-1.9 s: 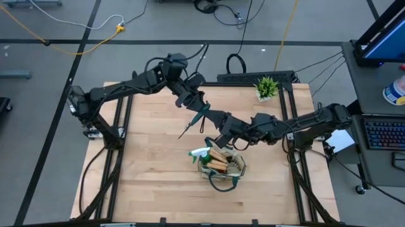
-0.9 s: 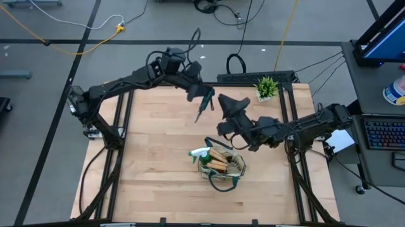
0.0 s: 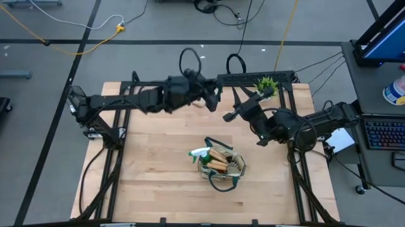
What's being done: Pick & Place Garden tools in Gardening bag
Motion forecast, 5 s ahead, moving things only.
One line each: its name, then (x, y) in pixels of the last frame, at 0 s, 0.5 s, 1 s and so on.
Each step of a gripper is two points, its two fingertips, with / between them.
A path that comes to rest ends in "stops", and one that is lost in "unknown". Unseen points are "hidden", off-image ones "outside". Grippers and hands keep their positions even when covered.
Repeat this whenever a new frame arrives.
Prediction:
green-handled pruning shears: (217, 94) (218, 104) (220, 108) (219, 110) (219, 111) (218, 111) (218, 110) (216, 108) (216, 107) (215, 110) (214, 116)
robot's left gripper: (218, 79)/(220, 81) (216, 88)/(218, 90) (220, 93)/(222, 96) (220, 96)/(222, 98) (219, 97)/(221, 99) (219, 97)/(221, 100) (219, 97)/(221, 99) (218, 97)/(222, 103) (213, 91)/(219, 102) (194, 77)/(203, 88) (182, 85)/(189, 96)
robot's right gripper: (233, 86)/(237, 83) (225, 103)/(229, 100) (220, 113)/(223, 110) (219, 113)/(223, 110) (217, 116)/(221, 112) (215, 114)/(220, 108) (216, 112)/(218, 110) (216, 112)/(218, 110) (216, 113)/(218, 111) (216, 115)/(218, 112) (216, 123)/(218, 121)

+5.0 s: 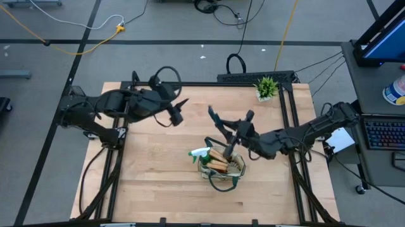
green-handled pruning shears: (214, 116) (219, 144) (223, 154) (222, 156) (222, 157) (224, 158) (224, 159) (225, 163) stops
robot's left gripper: (182, 85)/(189, 96) (181, 108)/(186, 120) (180, 126)/(184, 138) (181, 131)/(185, 143) (168, 131)/(170, 141) (163, 136)/(164, 146) stops
robot's right gripper: (216, 123)/(218, 121) (220, 148)/(222, 145) (225, 159)/(225, 156) (224, 161)/(225, 158) (224, 161)/(225, 158) (227, 164)/(228, 161) (226, 166)/(228, 161) (228, 163)/(229, 158) (225, 157)/(225, 156) (230, 155)/(230, 155) (242, 148)/(242, 147)

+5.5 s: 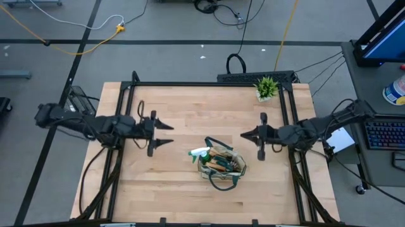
robot's left gripper: (175, 130)/(174, 141) (164, 122)/(163, 133) (162, 123)/(161, 133) (162, 125)/(161, 135) (163, 127)/(162, 137) (163, 124)/(163, 134) stops
robot's right gripper: (241, 136)/(241, 135) (256, 129)/(256, 128) (265, 131)/(265, 131) (261, 134)/(261, 134) (257, 138)/(257, 137) stops

